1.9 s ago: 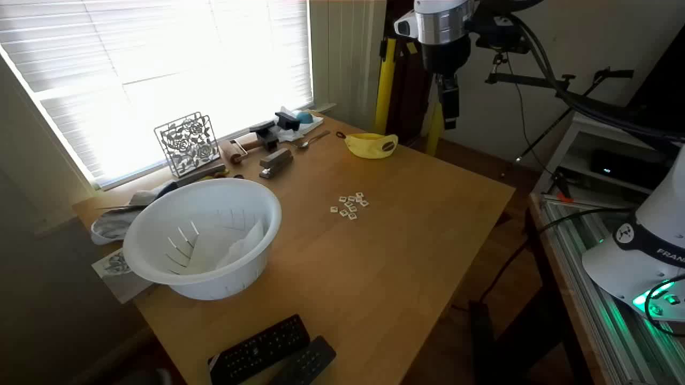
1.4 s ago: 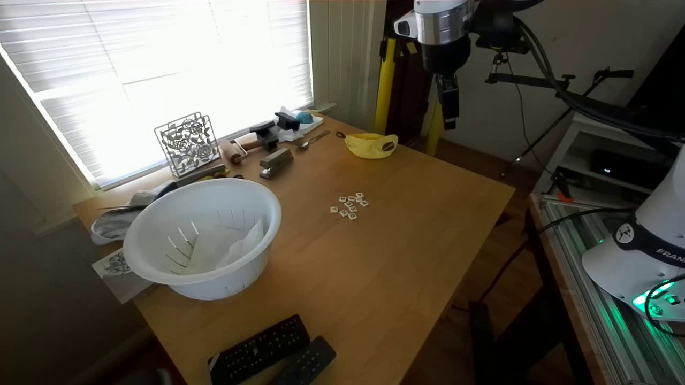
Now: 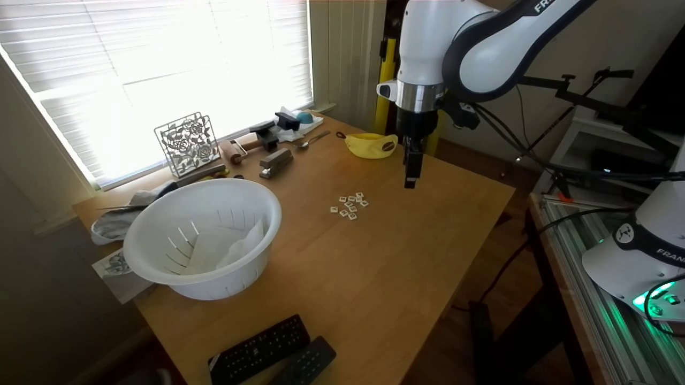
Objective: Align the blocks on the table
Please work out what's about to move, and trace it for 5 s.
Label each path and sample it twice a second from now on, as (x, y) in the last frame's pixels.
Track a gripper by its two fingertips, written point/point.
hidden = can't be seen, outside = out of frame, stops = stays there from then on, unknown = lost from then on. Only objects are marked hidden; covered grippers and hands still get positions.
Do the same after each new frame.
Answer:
gripper: (407, 164)/(408, 186) (407, 164)/(408, 185) (406, 161)/(404, 181) (396, 166)/(393, 186) (386, 177)/(384, 192) (379, 186)/(379, 192) (374, 193)/(374, 193) (367, 197)/(367, 197) (365, 202)/(365, 202) stops

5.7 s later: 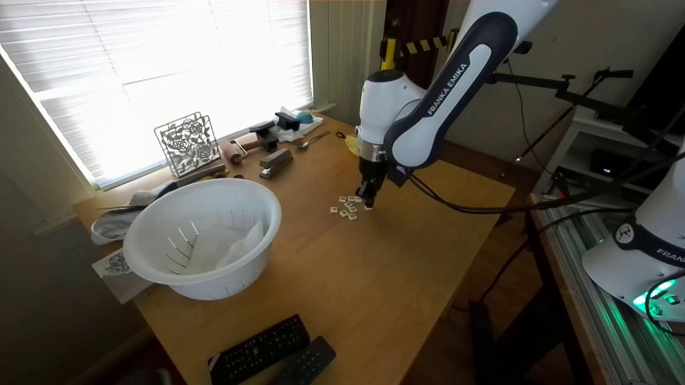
gripper: (369, 206)/(369, 206) (370, 207)/(370, 207) (367, 207)/(367, 207) (365, 199)/(365, 199) (365, 193)/(365, 193) (363, 195)/(363, 195) (357, 198)/(357, 198) (357, 198)/(357, 199) (361, 200)/(361, 200) (367, 202)/(367, 202) (368, 203)/(368, 203)

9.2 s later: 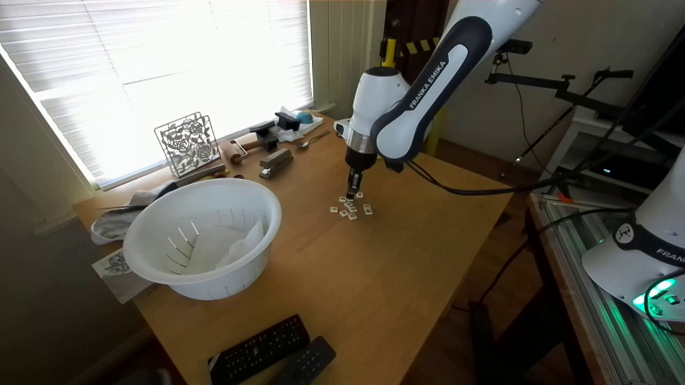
white letter tile: (351, 198) (353, 198) (355, 199) (359, 201) (362, 201) stops
gripper: (350, 198)/(350, 198) (351, 198)/(351, 198) (355, 198)/(355, 198) (360, 199)/(360, 199) (363, 200)/(363, 200) stops

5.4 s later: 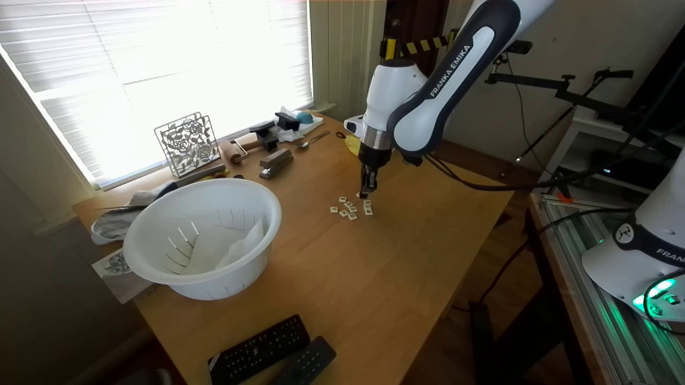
gripper: (363, 197)/(363, 198) (361, 191)/(361, 192) (367, 182)/(368, 193) (375, 172)/(377, 192) (382, 171)/(384, 191) (381, 174)/(382, 189) (371, 179)/(371, 182) (366, 186)/(366, 186) (363, 190)/(363, 190) (358, 192)/(358, 192) (353, 197)/(353, 198)

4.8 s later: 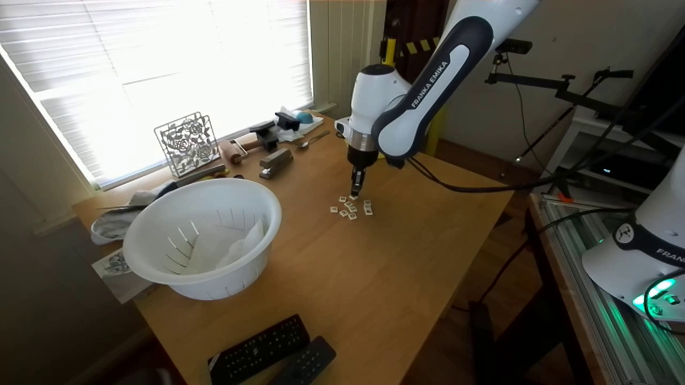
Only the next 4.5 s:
white letter tile: (354, 197) (351, 203) (349, 207) stops
gripper: (355, 195)/(355, 195) (350, 202)/(350, 202) (348, 206)/(348, 206) (347, 207)/(347, 208) (348, 209)/(348, 209) (350, 205)/(350, 205) (357, 209)/(357, 209) (359, 211)/(359, 211) (356, 213)/(356, 213) (351, 215)/(351, 216)

